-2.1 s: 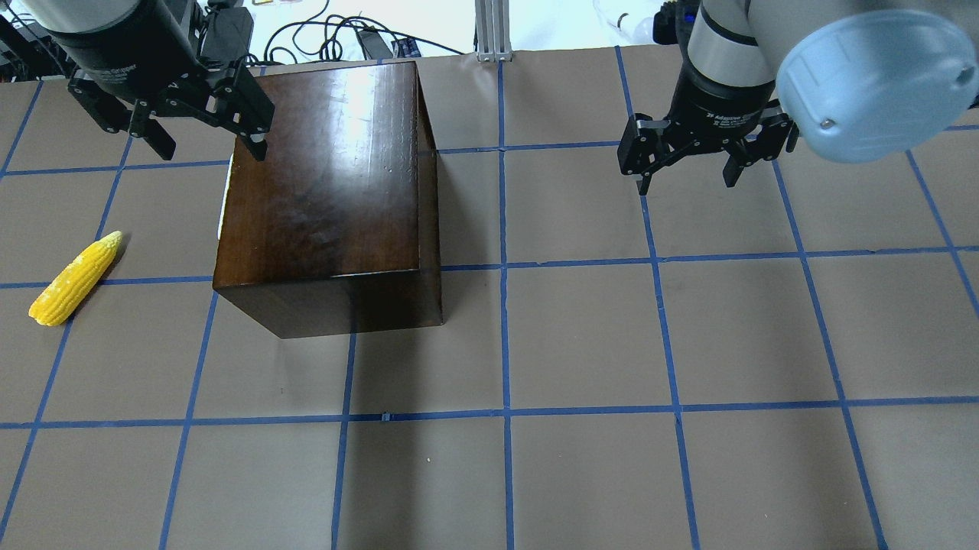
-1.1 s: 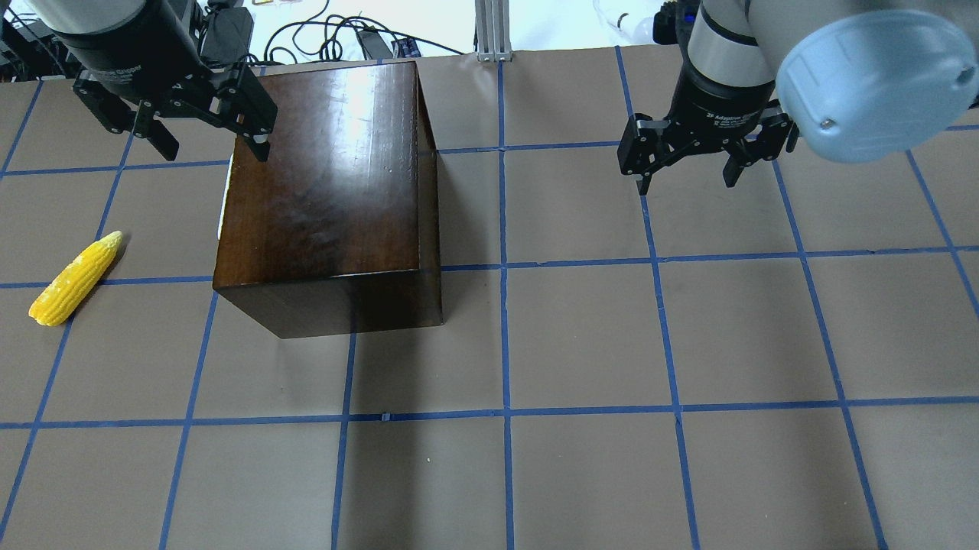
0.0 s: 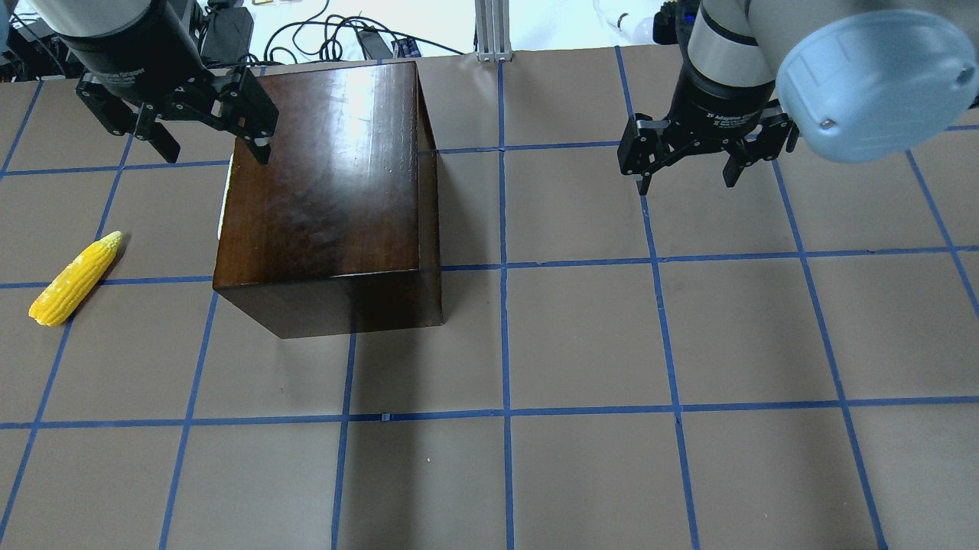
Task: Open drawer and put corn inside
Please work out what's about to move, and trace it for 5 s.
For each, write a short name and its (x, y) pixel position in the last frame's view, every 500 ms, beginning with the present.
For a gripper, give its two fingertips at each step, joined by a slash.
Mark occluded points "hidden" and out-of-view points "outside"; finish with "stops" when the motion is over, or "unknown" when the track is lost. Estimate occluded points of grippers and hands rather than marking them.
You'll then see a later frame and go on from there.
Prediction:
robot's left gripper: (181, 157)/(264, 157) (175, 152)/(257, 152) (169, 156)/(244, 154) (145, 157)/(209, 154) (144, 173)/(197, 171) (162, 184)/(209, 178) (172, 192)/(216, 185) (186, 198)/(228, 189) (195, 201)/(236, 190) stops

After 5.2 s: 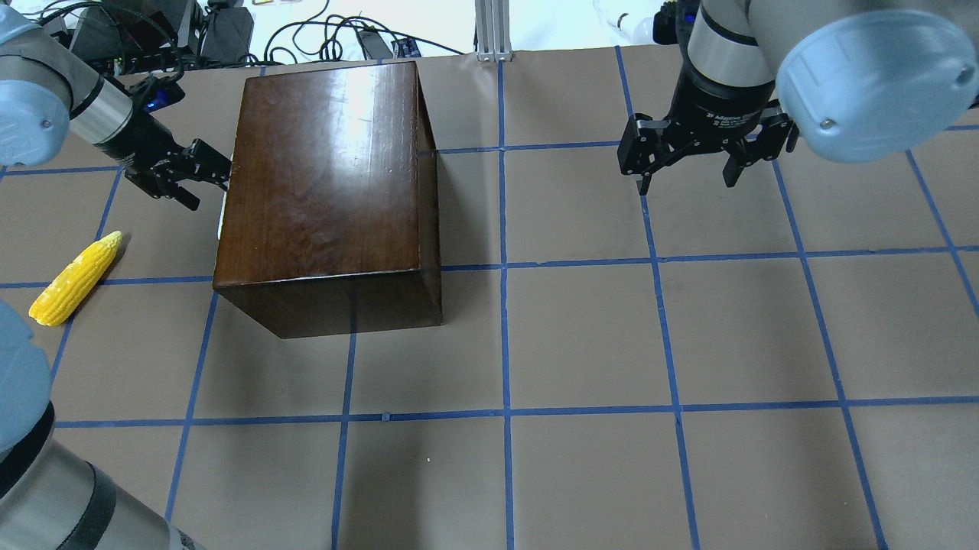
wooden drawer: (308, 202) (308, 202) (301, 202) (294, 203) (283, 204) (258, 206) (248, 207) (239, 209) (231, 209) stops
robot's left gripper: (201, 206)/(241, 195) (200, 204)/(240, 193) (195, 199)/(236, 189) (181, 201)/(222, 190) (164, 205)/(205, 192) (147, 209)/(187, 195) (133, 212)/(174, 198) (128, 212)/(169, 199) (115, 212)/(156, 198) (105, 209)/(148, 196) (68, 209)/(114, 205)

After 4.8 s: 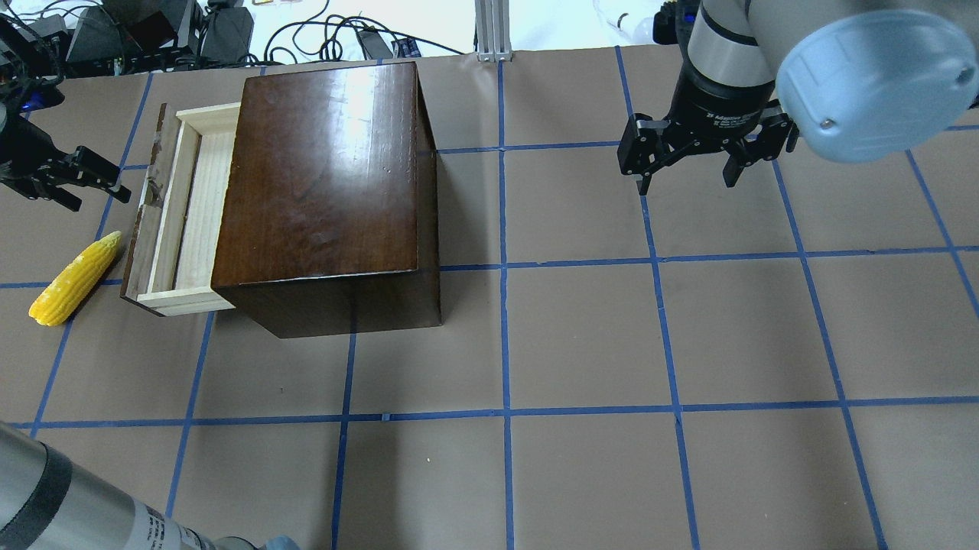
yellow corn cob: (75, 280) (75, 280) (75, 280) (75, 280) (75, 279) (72, 274) (62, 255) (41, 211) (66, 148) (128, 132) (162, 141)
robot's left gripper: (85, 206)/(130, 198) (45, 217)/(90, 222) (41, 255)/(77, 268) (55, 281)/(88, 298) (62, 285)/(92, 302) (68, 287)/(84, 296) (60, 271)/(77, 279) (31, 214)/(51, 221) (50, 164)/(68, 167) (128, 143)/(147, 143) (174, 162)/(192, 158)

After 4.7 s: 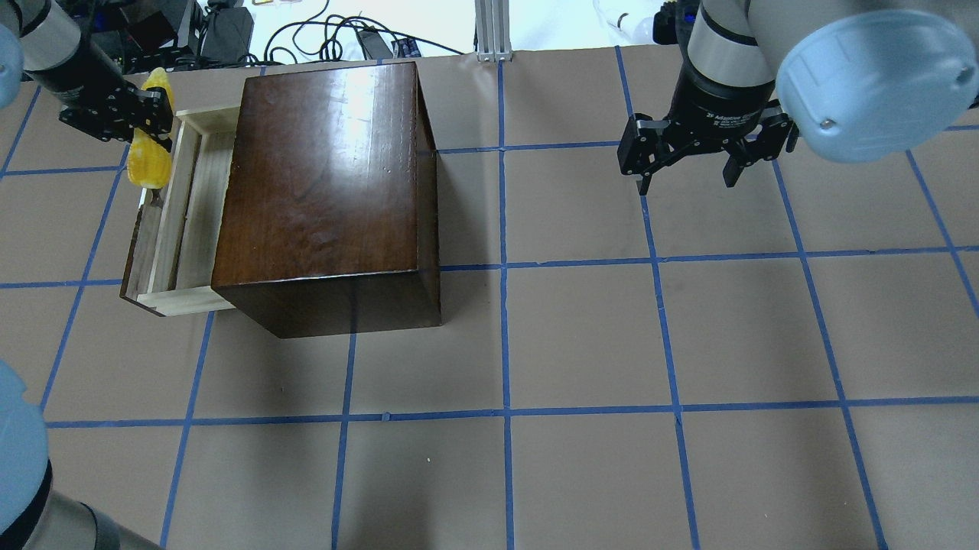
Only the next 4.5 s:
yellow corn cob: (151, 131) (168, 146) (184, 161) (195, 180) (194, 195) stops
robot's left gripper: (148, 149)/(166, 147) (182, 169)/(199, 166) (194, 189)/(211, 186) (187, 193)/(219, 188) (162, 180)/(219, 172) (169, 155)/(230, 150) (228, 147)/(297, 149) (238, 162)/(314, 166) (224, 161)/(301, 166) (219, 158)/(298, 164)

